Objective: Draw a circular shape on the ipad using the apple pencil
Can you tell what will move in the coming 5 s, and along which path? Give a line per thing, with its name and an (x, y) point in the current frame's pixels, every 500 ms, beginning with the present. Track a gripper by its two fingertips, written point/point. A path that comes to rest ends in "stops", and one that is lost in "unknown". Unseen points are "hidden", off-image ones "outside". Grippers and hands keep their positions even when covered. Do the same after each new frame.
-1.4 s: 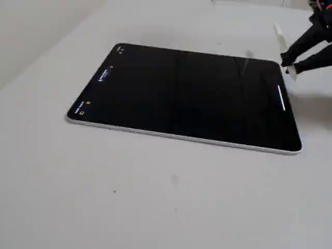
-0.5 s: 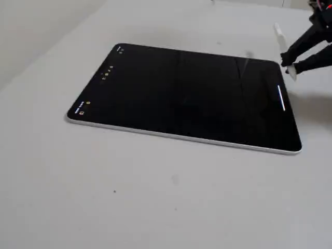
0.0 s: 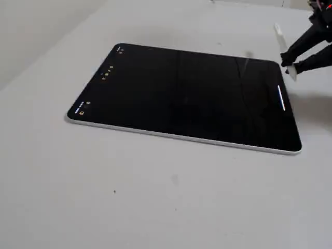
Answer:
white Apple Pencil: (285, 52) (279, 39) (272, 26) (261, 13) (206, 25) (173, 38) (172, 39) (174, 39) (179, 38) (181, 35) (176, 34)
black robot gripper: (283, 60)/(288, 71) (275, 47)/(281, 51) (267, 34)/(273, 32) (254, 22)/(262, 16) (201, 41)/(210, 33) (170, 59)/(179, 50) (169, 62)/(178, 53) (172, 63)/(180, 53) (177, 62)/(185, 52) (178, 59)/(186, 50) (172, 57)/(182, 48)

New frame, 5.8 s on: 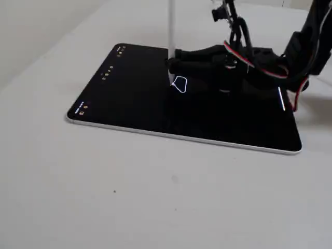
white Apple Pencil: (171, 40) (181, 16) hidden hidden (283, 37) (283, 40) (284, 42) stops
black robot gripper: (167, 65)/(176, 54) outside outside outside (280, 47)/(285, 57) (280, 49)/(285, 59) (280, 51)/(285, 61) stops

